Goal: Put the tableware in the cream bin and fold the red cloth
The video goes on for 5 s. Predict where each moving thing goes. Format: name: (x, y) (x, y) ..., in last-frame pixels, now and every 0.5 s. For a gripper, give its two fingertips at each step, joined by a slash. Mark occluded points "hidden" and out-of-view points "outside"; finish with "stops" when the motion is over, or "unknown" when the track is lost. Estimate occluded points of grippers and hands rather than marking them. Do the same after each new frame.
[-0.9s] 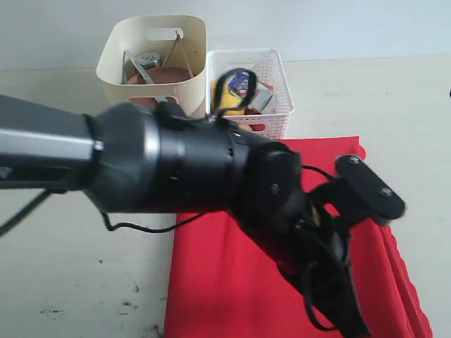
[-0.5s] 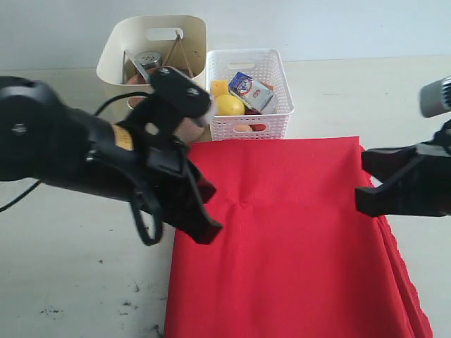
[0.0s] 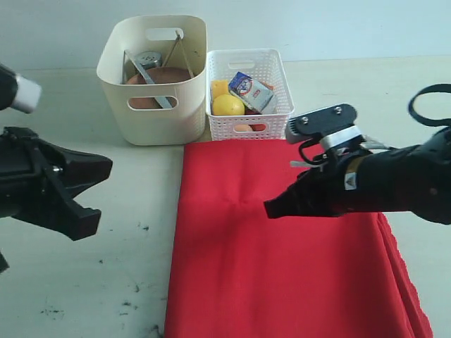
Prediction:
red cloth: (288, 246) (303, 246) (327, 244) (352, 241) (377, 230) (399, 209) (406, 206) (399, 203) (392, 197) (392, 196) (388, 191)
robot's left gripper: (127, 170)/(128, 171) (109, 177)/(110, 177) (108, 177)/(110, 177) (108, 175)/(110, 176) (108, 175)/(110, 176) (108, 175)/(110, 176) (108, 175)/(110, 176) (108, 175)/(110, 176) (108, 175)/(109, 176) (108, 180)/(110, 180) (109, 184)/(110, 185)
robot's right gripper: (292, 194)/(292, 194) (327, 205)/(328, 205) (399, 194)/(399, 194) (339, 169)/(339, 169) (345, 197)/(345, 197) (385, 182)/(386, 182) (404, 166)/(405, 166) (343, 161)/(343, 161) (336, 132)/(336, 132) (365, 140)/(365, 140) (395, 175)/(395, 175)

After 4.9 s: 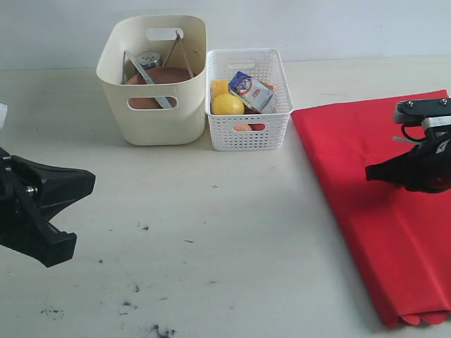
red cloth: (390, 193) (379, 181) (375, 176) (369, 156) (364, 138) (363, 131) (362, 126) stops
robot's left gripper: (109, 184)/(110, 185) (109, 184)/(110, 185) (109, 184)/(110, 185) (109, 187)/(110, 188) (109, 188)/(110, 188) (100, 183)/(101, 184) (14, 176)/(15, 177) outside outside outside outside
robot's right gripper: (399, 181)/(399, 181) (359, 155)/(359, 155) (375, 152)/(375, 152) (377, 163)/(377, 163) (355, 126)/(355, 126) (381, 111)/(381, 111) outside outside stops

